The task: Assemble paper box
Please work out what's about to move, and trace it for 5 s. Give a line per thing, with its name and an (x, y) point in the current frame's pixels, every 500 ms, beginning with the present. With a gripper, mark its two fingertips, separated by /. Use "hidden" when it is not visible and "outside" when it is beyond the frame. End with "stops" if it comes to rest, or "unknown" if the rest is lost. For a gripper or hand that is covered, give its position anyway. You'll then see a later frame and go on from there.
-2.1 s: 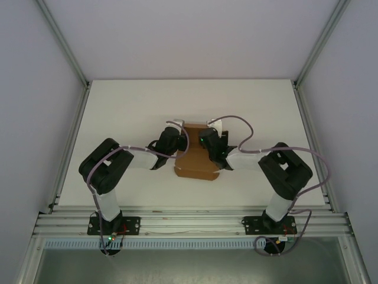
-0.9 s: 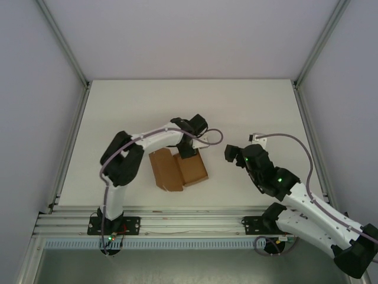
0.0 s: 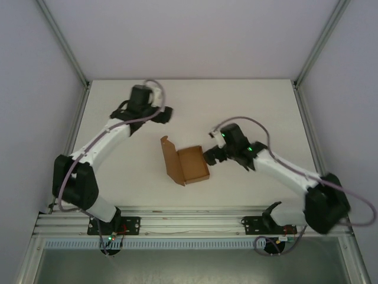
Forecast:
brown cardboard box: (185, 163) (185, 163) (174, 156) (190, 142) (190, 143) (191, 143) (193, 143) (193, 137) (194, 131) stops
left gripper: (168, 114)/(166, 121) (156, 127)/(155, 134) (148, 124)/(148, 131) (148, 123)/(148, 130) (165, 124)/(164, 131) (175, 126)/(172, 132) (176, 126)/(173, 131) (177, 122)/(175, 126) (179, 119)/(177, 122) (179, 116)/(178, 120) (180, 123)/(179, 127)
right gripper: (207, 155)/(210, 162) (188, 147)/(188, 153) (191, 147)/(191, 151) (204, 153)/(207, 152) (195, 148)/(209, 151) (200, 131)/(201, 138) (201, 129)/(205, 134) (200, 125)/(211, 127) (199, 122)/(218, 120) (197, 121)/(218, 122) (196, 129)/(219, 130)

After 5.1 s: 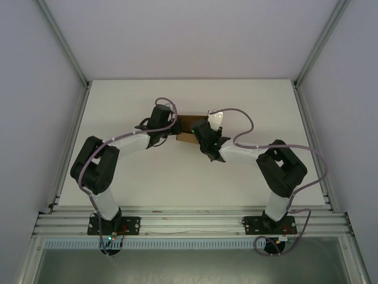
brown cardboard box: (193, 130) (190, 135) (188, 143) (185, 146) (185, 146) (187, 145) (190, 146) (190, 147) (188, 146) (184, 144) (191, 146)
left gripper: (180, 124)/(179, 128) (185, 127)/(184, 131) (180, 126)/(178, 132) (172, 115)/(172, 121) (177, 132)/(176, 136) (178, 135)/(177, 139) (178, 137)/(178, 141) (177, 139)/(177, 142) (175, 138)/(175, 141) (175, 135)/(174, 138) (178, 133)/(180, 147)
right gripper: (196, 131)/(220, 131) (196, 137)/(217, 138) (196, 144)/(215, 143) (195, 148)/(214, 145) (193, 150)/(212, 148) (197, 150)/(221, 146) (205, 150)/(239, 150) (202, 141)/(205, 147) (195, 140)/(197, 146) (194, 137)/(195, 142) (201, 138)/(205, 147)

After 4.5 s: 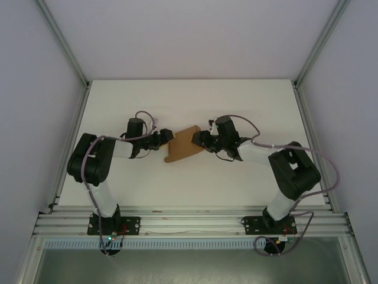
brown cardboard box: (184, 144) (192, 146) (199, 148) (199, 146) (199, 143) (199, 145) (197, 153) stops
left gripper: (175, 135)/(174, 138) (178, 133)/(180, 148) (182, 130)/(187, 158) (183, 131)/(189, 159) (184, 134)/(188, 155) (183, 138)/(186, 155) (181, 144)/(182, 162) stops
right gripper: (194, 137)/(195, 142) (202, 138)/(206, 147) (210, 139)/(216, 152) (210, 136)/(216, 151) (210, 134)/(214, 149) (215, 126)/(218, 142) (226, 120)/(229, 126) (218, 145)/(222, 151) (215, 146)/(218, 153) (215, 144)/(218, 151) (214, 141)/(216, 147)

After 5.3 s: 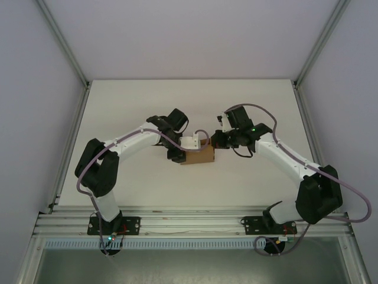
brown cardboard box: (197, 152) (196, 153) (197, 154) (197, 156) (198, 157) (199, 157) (198, 158) (198, 159) (199, 162) (201, 163) (201, 164)
left gripper: (184, 144)/(184, 159) (183, 144)/(183, 159) (183, 145)/(183, 157) (183, 147)/(183, 155) (182, 147)/(181, 154) (179, 147)/(178, 154) (182, 146)/(181, 151) (182, 147)/(181, 152) (183, 154)/(182, 159) (185, 159)/(184, 163) (187, 164)/(185, 169)
right gripper: (212, 138)/(213, 144) (213, 144)/(214, 150) (213, 146)/(214, 152) (213, 148)/(214, 154) (213, 150)/(214, 156) (213, 151)/(214, 157) (209, 157)/(227, 156) (206, 162)/(229, 159) (209, 165)/(232, 161) (211, 167)/(234, 162) (212, 167)/(235, 163)

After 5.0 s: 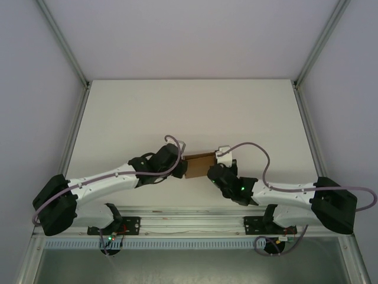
left gripper: (187, 164)/(185, 169) (188, 161)/(186, 166) (189, 155)/(187, 161) (191, 153)/(189, 158) (188, 151)/(186, 156) (187, 153)/(185, 158) stops
right gripper: (212, 167)/(235, 163) (211, 166)/(235, 162) (210, 165)/(235, 163) (206, 164)/(232, 161) (206, 164)/(232, 161) (206, 164)/(232, 161) (211, 151)/(239, 153) (214, 147)/(240, 149) (215, 150)/(238, 150) (215, 152)/(237, 151) (216, 154)/(236, 153)

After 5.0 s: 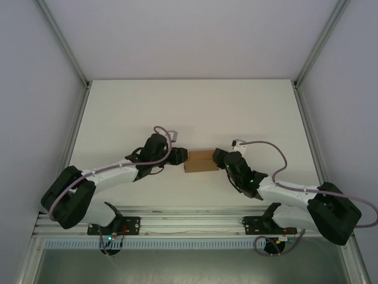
brown cardboard box: (201, 161) (202, 160) (202, 160) (201, 161) (201, 162) (201, 157) (201, 147) stops
left gripper: (188, 154)/(187, 158) (188, 152)/(187, 155) (188, 153)/(187, 157) (183, 137)/(183, 143) (168, 135)/(167, 142) (158, 138)/(157, 145) (155, 138)/(155, 145) (155, 138)/(154, 145) (138, 135)/(120, 145) (126, 132)/(95, 144) (127, 131)/(96, 143)
right gripper: (216, 154)/(236, 153) (217, 155)/(236, 155) (216, 154)/(230, 151) (203, 156)/(211, 161) (201, 149)/(203, 167) (202, 141)/(202, 164) (201, 137)/(200, 155) (200, 137)/(198, 162) (221, 138)/(239, 151) (242, 138)/(274, 141) (248, 137)/(280, 140)

